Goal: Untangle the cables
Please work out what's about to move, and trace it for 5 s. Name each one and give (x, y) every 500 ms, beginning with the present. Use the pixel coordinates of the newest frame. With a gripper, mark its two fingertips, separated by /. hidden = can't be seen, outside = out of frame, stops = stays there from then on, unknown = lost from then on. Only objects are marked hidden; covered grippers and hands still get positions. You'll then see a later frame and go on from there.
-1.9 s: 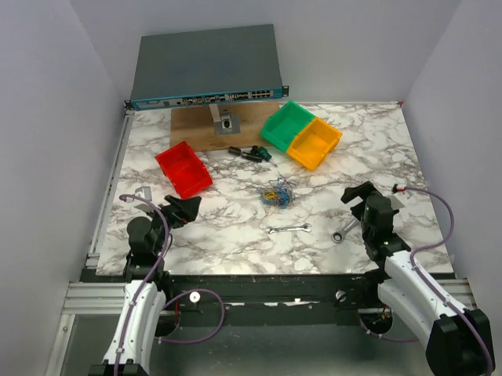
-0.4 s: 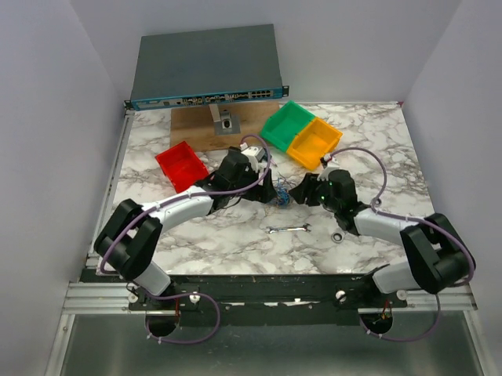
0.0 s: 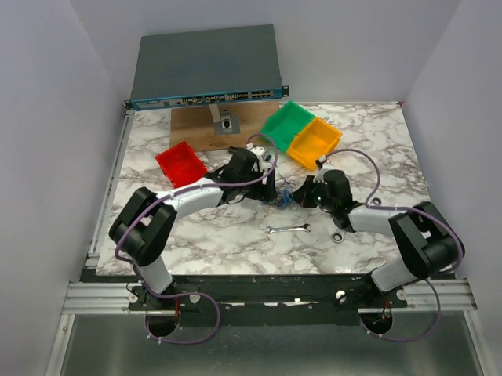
blue cable: (283, 199) (285, 197) (293, 192) (300, 195) (296, 202) (296, 210) (293, 210) (291, 209) (296, 207) (305, 203) (309, 203)
yellow cable: (273, 196) (277, 196) (282, 196) (290, 195) (292, 202) (287, 207) (283, 208) (282, 209) (284, 208) (293, 203) (293, 203)
purple cable: (282, 191) (282, 190) (288, 189) (285, 189) (283, 194) (284, 198) (283, 202) (282, 204) (287, 201) (278, 194) (240, 183)
robot's left gripper: (259, 192)/(276, 196) (263, 198)/(271, 199) (259, 198)/(259, 198) (244, 189)/(244, 189) (266, 192)/(266, 192) (271, 191)/(277, 198) (271, 189)/(280, 196) (270, 195)/(283, 197) (278, 201)/(278, 201) (260, 196)/(260, 196) (230, 182)/(230, 182)
robot's right gripper: (291, 195)/(291, 195) (295, 190)/(295, 190) (329, 182)/(329, 182) (347, 188)/(347, 188) (305, 189)/(319, 190) (290, 193)/(305, 193) (293, 194)/(293, 194) (294, 191)/(294, 191) (304, 188)/(304, 188) (342, 186)/(343, 186) (360, 192)/(360, 193)

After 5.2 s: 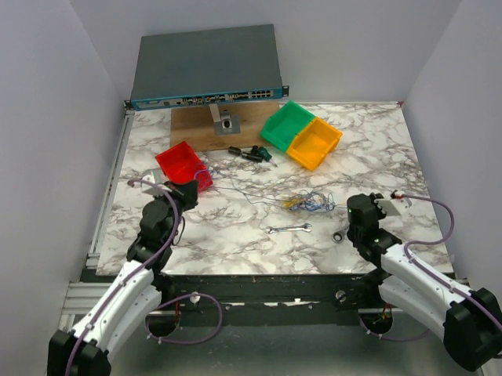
blue cable: (311, 204) (307, 208) (290, 213) (287, 214) (285, 219) (278, 224) (277, 224) (275, 225) (275, 223) (286, 214) (286, 214)
yellow cable: (293, 204) (294, 206) (291, 213) (289, 214) (294, 218) (298, 219) (298, 219) hidden hidden (290, 214) (290, 214)
purple cable: (221, 178) (231, 177) (265, 187) (277, 192) (276, 201) (270, 208) (268, 211) (267, 211) (268, 208) (277, 194) (279, 196)
robot's left gripper: (196, 180)/(196, 180) (216, 184)/(216, 184) (255, 191)/(255, 191) (266, 195)/(266, 195) (252, 187)/(264, 196) (259, 188)/(272, 193) (271, 205)/(282, 204) (273, 204)/(282, 198) (270, 196)/(270, 196) (231, 176)/(231, 176) (242, 192)/(254, 194)
robot's right gripper: (364, 195)/(364, 195) (318, 186)/(336, 191) (280, 204)/(293, 197) (283, 200)/(283, 200) (280, 207)/(280, 207) (275, 214)/(275, 214) (275, 213)/(275, 213) (270, 216)/(270, 216) (268, 217)/(269, 217) (287, 194)/(287, 194) (282, 201)/(282, 201)

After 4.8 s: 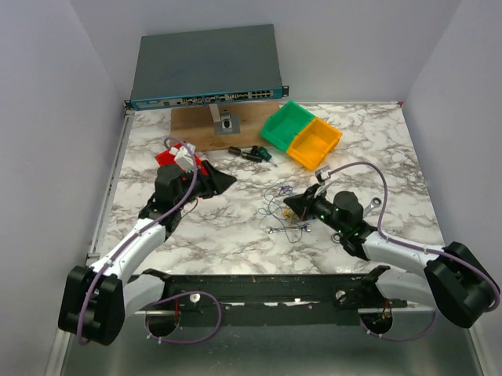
blue cable: (286, 214) (286, 215) (286, 215) (304, 210) (311, 205) (309, 208) (309, 210) (326, 209) (327, 204) (323, 202) (322, 202)
yellow cable: (290, 214) (290, 215) (290, 215) (293, 212) (293, 205) (291, 204) (293, 208) (316, 207) stops
purple cable: (279, 195) (278, 197) (276, 197) (254, 192) (201, 181) (198, 173) (193, 166) (176, 173) (172, 156) (168, 135) (157, 129)
robot's left gripper: (226, 180)/(235, 178) (263, 193)/(274, 199) (276, 200)/(282, 204) (251, 195)/(251, 195) (193, 181)/(193, 181) (193, 170)/(193, 170) (187, 164)/(187, 164) (162, 173)/(162, 173) (174, 151)/(174, 151) (165, 116)/(165, 116) (161, 127)/(161, 127)
robot's right gripper: (285, 199)/(285, 199) (281, 201)/(281, 201) (280, 202)/(280, 202) (300, 191)/(300, 191) (338, 188)/(338, 188) (303, 186)/(326, 190) (297, 196)/(311, 202) (346, 200)/(349, 202) (333, 194)/(335, 195) (329, 193)/(330, 194) (329, 193)/(330, 194)

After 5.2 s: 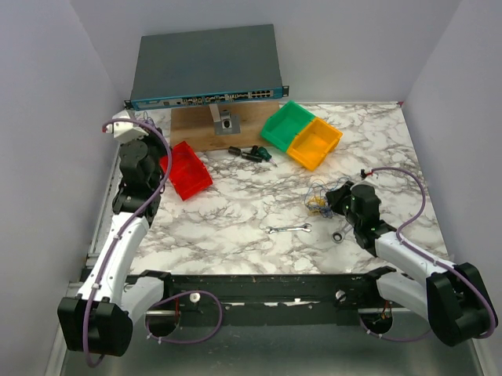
blue cable: (322, 202) (322, 202) (322, 202) (322, 202) (317, 204) (295, 216) (292, 207) (294, 206) (297, 202) (308, 197) (312, 200)
yellow cable: (316, 204) (316, 204) (316, 204) (316, 204) (312, 206) (290, 216) (283, 218) (283, 216) (285, 211) (285, 198) (276, 194)
purple cable: (151, 130) (163, 145) (175, 160) (180, 168) (183, 173) hidden (186, 175) stops
robot's left gripper: (158, 129)/(158, 129) (172, 154)/(172, 154) (178, 161)/(178, 161) (184, 168)/(184, 168) (176, 166)/(188, 156) (215, 175)/(232, 174) (261, 188)/(277, 194) (271, 201)/(283, 204) (271, 202)/(271, 202) (222, 183)/(222, 183) (196, 181)/(196, 181)
robot's right gripper: (329, 193)/(330, 194) (329, 193)/(330, 194) (329, 193)/(330, 194) (329, 193)/(330, 194) (328, 194)/(329, 194) (291, 199)/(305, 197) (307, 189)/(318, 190) (304, 199)/(306, 200) (313, 191)/(313, 191) (360, 191)/(360, 192) (371, 202)/(371, 202)

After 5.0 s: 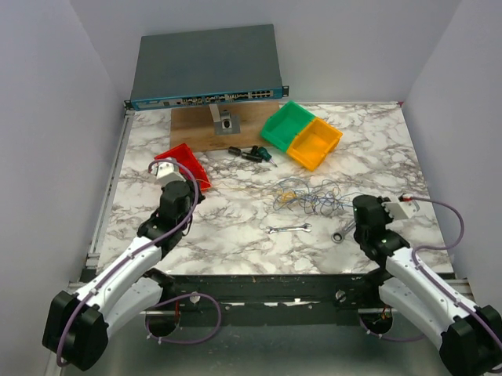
blue cable: (312, 200) (291, 208) (289, 211) (291, 212) (319, 216) (327, 216) (327, 216) (325, 218) (322, 218) (318, 215) (312, 206)
yellow cable: (276, 193) (255, 199) (251, 199) (252, 198) (274, 199) (274, 197) (271, 197) (281, 199) (292, 199) (297, 194) (297, 187)
robot's left gripper: (196, 181)/(196, 181) (210, 181)/(210, 181) (213, 178)/(213, 178) (209, 177)/(209, 177) (190, 183)/(190, 183) (190, 180)/(190, 180) (207, 181)/(207, 181) (226, 181)/(236, 183) (245, 187)/(257, 192) (253, 188)/(266, 194) (258, 190)/(271, 196)
robot's right gripper: (371, 202)/(371, 202) (321, 190)/(341, 196) (254, 203)/(275, 195) (253, 199)/(271, 197) (320, 190)/(335, 198) (328, 188)/(350, 199) (293, 184)/(319, 185) (308, 203)/(323, 205) (304, 199)/(304, 199) (306, 190)/(307, 190) (309, 174)/(309, 174)

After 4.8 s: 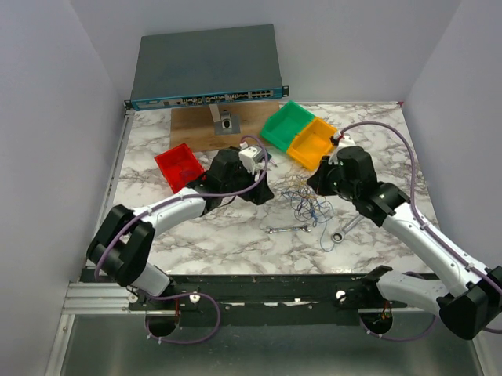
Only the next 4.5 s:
blue cable: (313, 209) (310, 200) (309, 194) (301, 190) (300, 192) (313, 193) (341, 202) (335, 208) stops
yellow cable: (298, 189) (295, 185) (306, 169) (300, 162) (296, 161) (318, 172) (327, 184) (311, 196) (228, 203) (222, 205)
robot's left gripper: (260, 188)/(273, 195) (229, 182)/(246, 187) (220, 180)/(242, 185) (257, 182)/(270, 196) (277, 188)/(281, 192) (272, 193)/(272, 193) (226, 178)/(226, 178) (212, 181)/(229, 182) (191, 187)/(215, 179) (169, 192)/(196, 182)
robot's right gripper: (309, 181)/(309, 181) (312, 167)/(312, 167) (316, 157)/(316, 157) (306, 155)/(306, 155) (303, 156)/(303, 156) (327, 155)/(328, 155) (375, 163)/(376, 164) (308, 175)/(335, 179) (250, 204)/(272, 193) (214, 200)/(229, 184)

